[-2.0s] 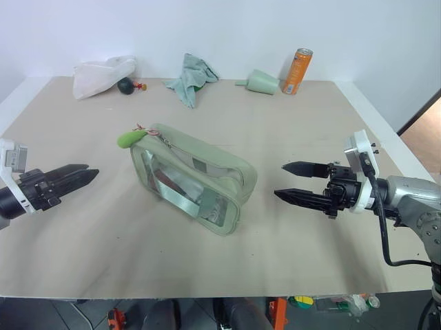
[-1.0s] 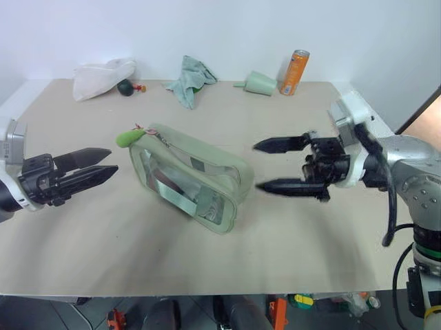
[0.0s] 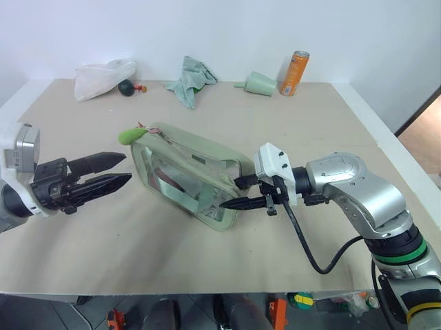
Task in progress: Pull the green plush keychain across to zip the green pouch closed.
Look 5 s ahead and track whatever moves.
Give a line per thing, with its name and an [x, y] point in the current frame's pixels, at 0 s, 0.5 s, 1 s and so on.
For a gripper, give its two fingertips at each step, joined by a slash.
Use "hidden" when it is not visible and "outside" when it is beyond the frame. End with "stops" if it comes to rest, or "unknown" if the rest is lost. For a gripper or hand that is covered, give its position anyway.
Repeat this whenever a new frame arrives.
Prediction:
green pouch with clear window: [193, 177] [193, 172] [192, 167] [187, 173] [196, 179] [198, 180] [198, 180] [198, 180] [197, 182] stops
green plush keychain: [133, 135] [130, 141] [127, 146] [123, 157] [130, 166] stops
left gripper: [127, 156]/[132, 175] [111, 150]/[117, 165] [92, 142]/[98, 153] [94, 133]/[99, 142] [104, 135]/[108, 143] [111, 134]/[116, 144] [122, 131]/[126, 145] [142, 150]/[143, 168] [107, 134]/[110, 143] [101, 150]/[104, 156] [114, 159]/[117, 167]
right gripper: [234, 181]/[219, 206] [238, 175]/[227, 190] [245, 162]/[236, 175] [245, 166]/[236, 179] [254, 170]/[246, 186] [253, 166]/[248, 203] [263, 171]/[263, 207] [262, 176]/[257, 202] [260, 184]/[255, 193] stops

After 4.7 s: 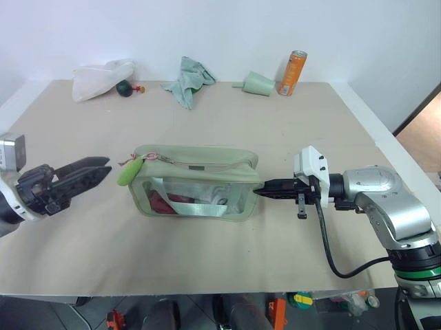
green plush keychain: [130, 171] [129, 167] [128, 164] [147, 155] [177, 157] [178, 155] [177, 155] [178, 156] [178, 156] [181, 157] [184, 158]
left gripper: [110, 159]/[112, 168] [118, 159]/[121, 166] [126, 160]/[130, 164] [146, 155]/[152, 160] [170, 154]/[177, 170] [146, 149]/[151, 171] [121, 167]/[128, 184] [134, 180]/[141, 186] [136, 179]/[142, 181] [139, 179]/[145, 182] [143, 180]/[149, 183]
right gripper: [257, 186]/[252, 191] [257, 186]/[252, 191] [257, 186]/[252, 192] [256, 186]/[252, 192] [256, 186]/[251, 191] [255, 186]/[250, 191] [255, 185]/[249, 190] [255, 185]/[250, 191] [261, 179]/[253, 202] [234, 129]/[230, 166] [208, 130]/[207, 168]

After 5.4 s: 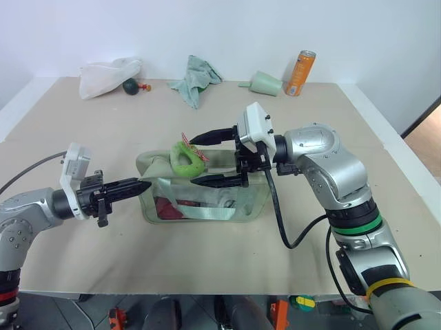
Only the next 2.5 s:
green plush keychain: [187, 159] [188, 158] [208, 146] [238, 132] hidden hidden
right gripper: [189, 142]/[189, 181] [191, 153]/[188, 176] [212, 148]/[208, 157] [244, 137]/[240, 148] [254, 150]/[249, 169] [264, 163]/[257, 191]

